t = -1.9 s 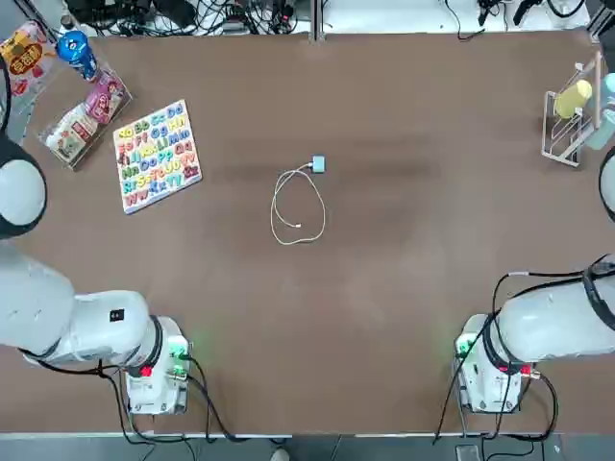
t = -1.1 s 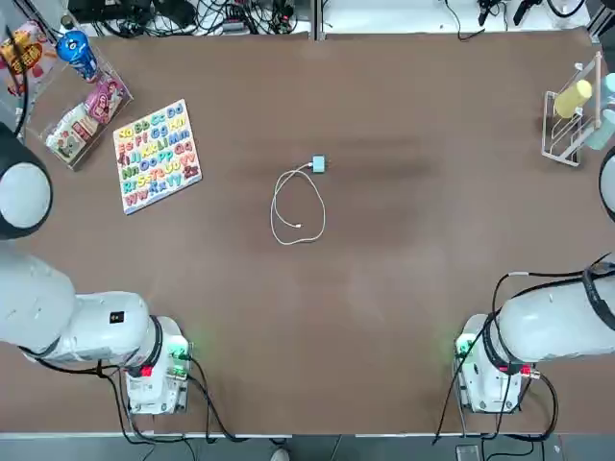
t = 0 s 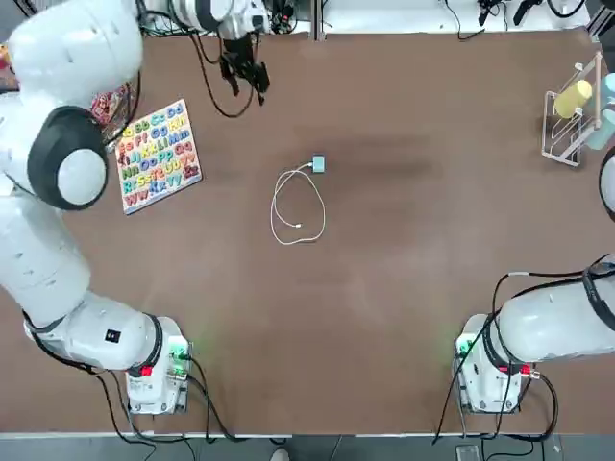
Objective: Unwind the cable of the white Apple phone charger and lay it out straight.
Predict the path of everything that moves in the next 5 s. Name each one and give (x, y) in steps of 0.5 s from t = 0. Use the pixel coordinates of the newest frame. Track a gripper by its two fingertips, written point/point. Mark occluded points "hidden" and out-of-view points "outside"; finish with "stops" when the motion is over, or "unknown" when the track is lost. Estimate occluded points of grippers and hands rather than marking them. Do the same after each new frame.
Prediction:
left gripper: (236, 95)/(262, 105) (255, 109)/(278, 121) (275, 147)/(293, 159) (278, 165)/(294, 178) (273, 167)/(286, 179) (275, 169)/(286, 182) (276, 170)/(287, 183) (276, 168)/(287, 179) (279, 170)/(284, 176) (281, 173)/(284, 176) (283, 175)/(286, 178)
right gripper: (480, 25)/(515, 25) (480, 25)/(514, 25) (479, 23)/(513, 25) (462, 17)/(497, 30) (443, 31)/(475, 45) (431, 40)/(463, 53) (423, 45)/(454, 60) stops

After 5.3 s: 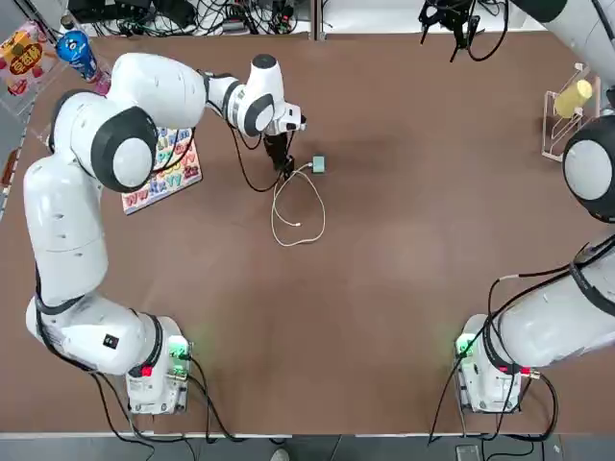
white phone charger with cable: (300, 197) (299, 196) (298, 195) (297, 193) (293, 185) (288, 179) (292, 188) (300, 203) (308, 229) (314, 251) (315, 257)
left gripper: (284, 177)/(287, 180) (281, 173)/(284, 175) (278, 168)/(280, 171) (273, 163)/(276, 166) (264, 150)/(267, 153) (255, 140)/(258, 143) (264, 157)/(267, 159) (284, 183)/(287, 186) (305, 242)/(308, 244) (321, 291)/(324, 294) (319, 305)/(323, 308)
right gripper: (422, 44)/(452, 62) (421, 44)/(451, 62) (420, 44)/(450, 62) (420, 43)/(450, 62) (420, 43)/(450, 62) (419, 43)/(449, 62) (416, 44)/(446, 61) (413, 48)/(442, 65) (389, 63)/(415, 81) (365, 80)/(389, 99) (343, 106)/(363, 126)

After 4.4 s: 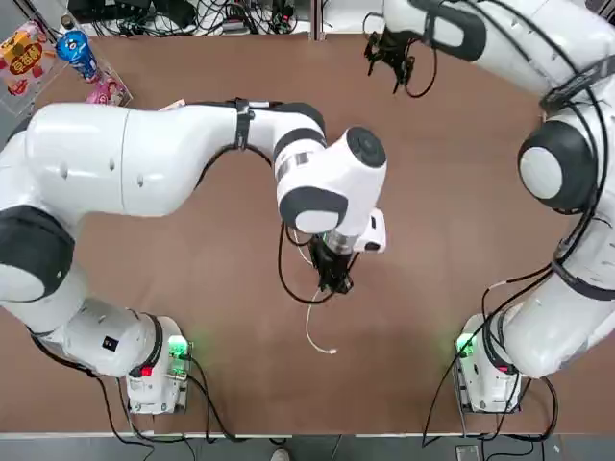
white phone charger with cable: (314, 250) (315, 256) (315, 260) stops
left gripper: (321, 288)/(325, 291) (319, 302)/(323, 305) (318, 311)/(322, 313) (317, 311)/(320, 314) (315, 314)/(319, 317) (314, 318)/(318, 321) stops
right gripper: (369, 75)/(394, 93) (347, 101)/(368, 121) (331, 122)/(348, 143) (322, 139)/(337, 160) (316, 150)/(329, 171) (313, 155)/(326, 175) (314, 155)/(325, 175) (315, 158)/(322, 174) stops

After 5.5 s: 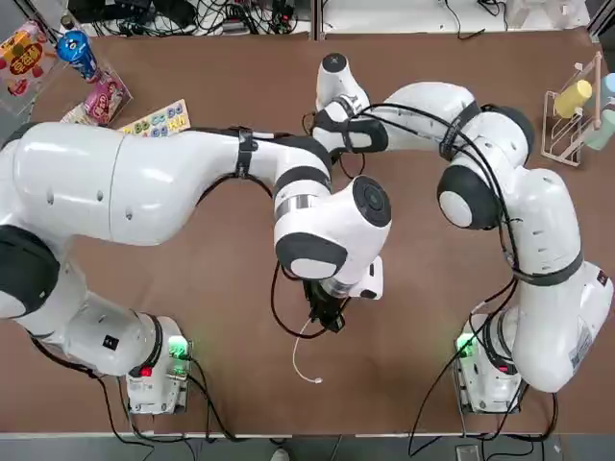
white phone charger with cable: (313, 261) (315, 254) (317, 246) (319, 238) (321, 228) (322, 217) (322, 215) (323, 217) (326, 218) stops
left gripper: (310, 318)/(314, 321) (310, 315)/(313, 318) (309, 311)/(312, 313) (307, 306)/(311, 309) (306, 298)/(310, 301) (303, 282)/(307, 285) (302, 282)/(307, 285) (301, 282)/(308, 289) (299, 272)/(313, 290) (297, 262)/(318, 290) (291, 205)/(319, 228)
right gripper: (320, 151)/(325, 166) (326, 138)/(331, 153) (329, 124)/(335, 138) (332, 110)/(339, 123) (335, 97)/(343, 109) (338, 92)/(347, 103) (339, 90)/(348, 102) (338, 92)/(350, 103) (335, 91)/(353, 103) (332, 89)/(356, 104) (345, 77)/(368, 91)

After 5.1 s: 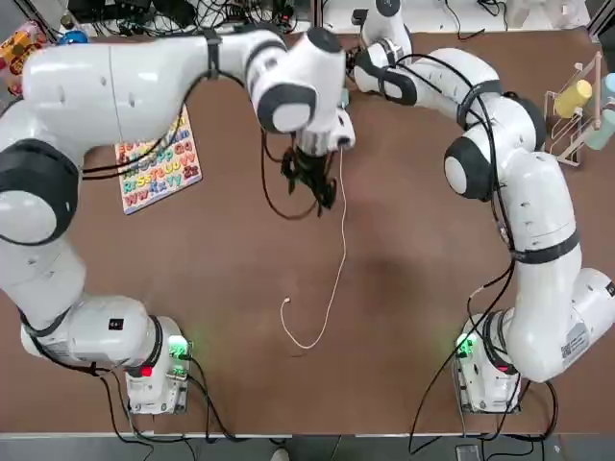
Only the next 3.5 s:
left gripper: (290, 193)/(319, 216) (256, 122)/(289, 127) (221, 89)/(255, 90) (187, 61)/(222, 58) (158, 48)/(192, 45) (128, 35)/(161, 33) (117, 33)/(149, 30) (104, 30)/(136, 25)
right gripper: (348, 74)/(371, 88) (363, 73)/(390, 81) (392, 60)/(419, 60) (421, 48)/(449, 45) (451, 45)/(481, 46) (481, 41)/(514, 48) (484, 27)/(519, 32) (481, 22)/(517, 26)

